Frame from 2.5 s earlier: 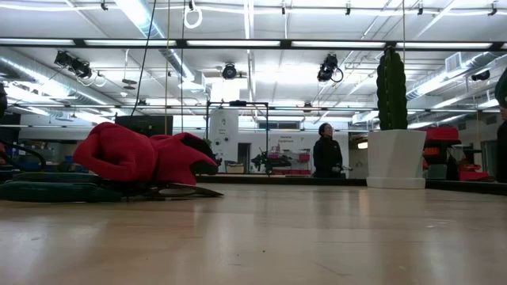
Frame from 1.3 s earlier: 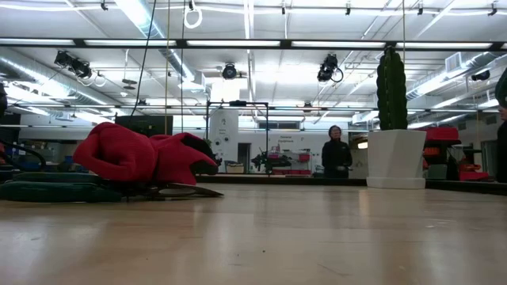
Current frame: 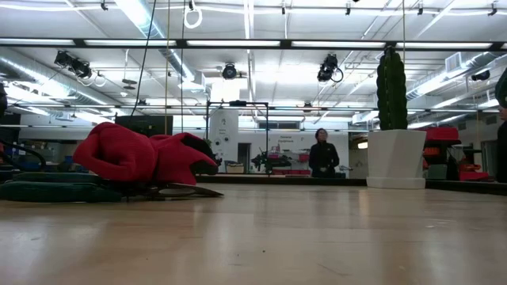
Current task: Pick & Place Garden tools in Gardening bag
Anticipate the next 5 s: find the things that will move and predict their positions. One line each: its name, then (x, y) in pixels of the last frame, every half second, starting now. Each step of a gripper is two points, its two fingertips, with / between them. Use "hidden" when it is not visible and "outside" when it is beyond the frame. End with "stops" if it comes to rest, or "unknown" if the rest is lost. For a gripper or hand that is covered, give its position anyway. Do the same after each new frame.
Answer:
robot's left gripper: outside outside outside (176, 19)/(176, 7) (155, 35)/(149, 25) (122, 85)/(113, 75) (86, 103)/(76, 91) (73, 96)/(66, 84) (57, 120)/(34, 114) (35, 117)/outside (47, 117)/(2, 116)

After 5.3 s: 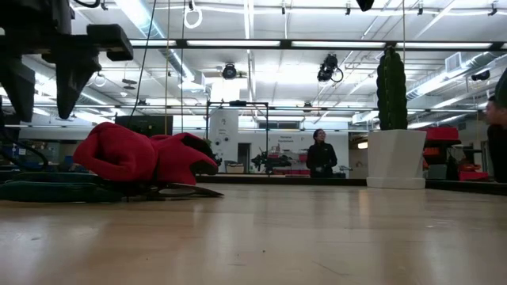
robot's left gripper: (63, 118)/(26, 120) (42, 133)/(6, 134) (39, 169)/(2, 167) (37, 174)/(2, 172) (27, 159)/(2, 156) (18, 153)/outside (46, 155)/(12, 151) (56, 155)/(15, 152) (47, 176)/(11, 172) (45, 174)/(8, 173) (47, 175)/(15, 175)

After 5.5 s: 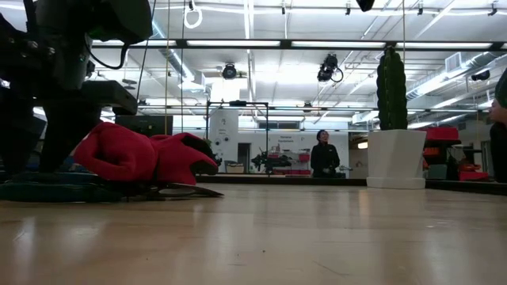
wooden-handled garden trowel: hidden hidden hidden hidden hidden hidden (29, 140) (87, 101) (177, 61) (227, 36) (252, 23)
robot's left gripper: (43, 175)/(10, 174) (52, 188)/(16, 188) (46, 193)/(15, 192) (38, 193)/(20, 192) (35, 193)/(22, 192) (50, 178)/(36, 178) (56, 149)/(41, 149) (105, 114)/(90, 115) (185, 80)/(174, 82) (249, 49)/(242, 54) (274, 22)/(269, 29)

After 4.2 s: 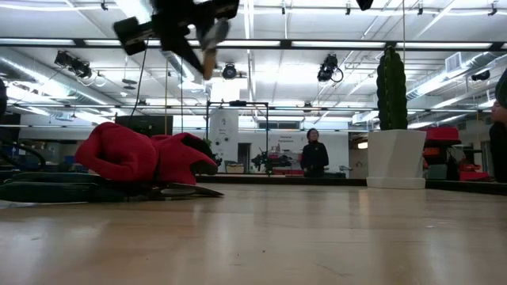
wooden-handled garden trowel: (212, 44) (237, 31) (262, 18) (277, 9) (278, 8) (278, 8) (278, 8) (278, 8) (278, 8) (281, 7) (282, 6)
robot's left gripper: (216, 67)/(206, 71) (263, 37)/(257, 44) (277, 17)/(273, 24) (281, 9)/(277, 16) stops
robot's right gripper: outside outside outside outside outside/(295, 20) outside/(290, 32) outside/(280, 32) outside/(279, 27) (272, 2)/(278, 22) (274, 6)/(277, 18) (274, 7)/(277, 18)

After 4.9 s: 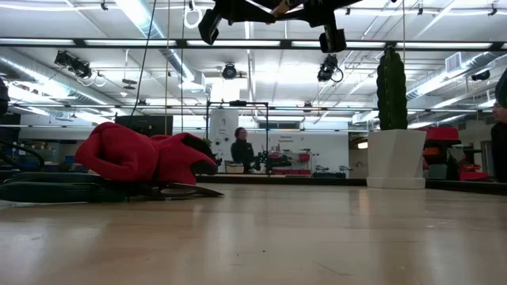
wooden-handled garden trowel: (283, 6) (278, 5) (272, 4) hidden hidden hidden hidden hidden hidden hidden hidden
robot's left gripper: (281, 9)/(276, 18) (283, 4)/(276, 17) (273, 3)/(266, 15) (252, 8)/(244, 18) (249, 1)/(242, 10) outside outside outside outside outside outside
robot's right gripper: (274, 7)/(277, 18) (272, 1)/(275, 12) outside/(275, 8) outside/(275, 6) outside outside outside outside outside outside outside

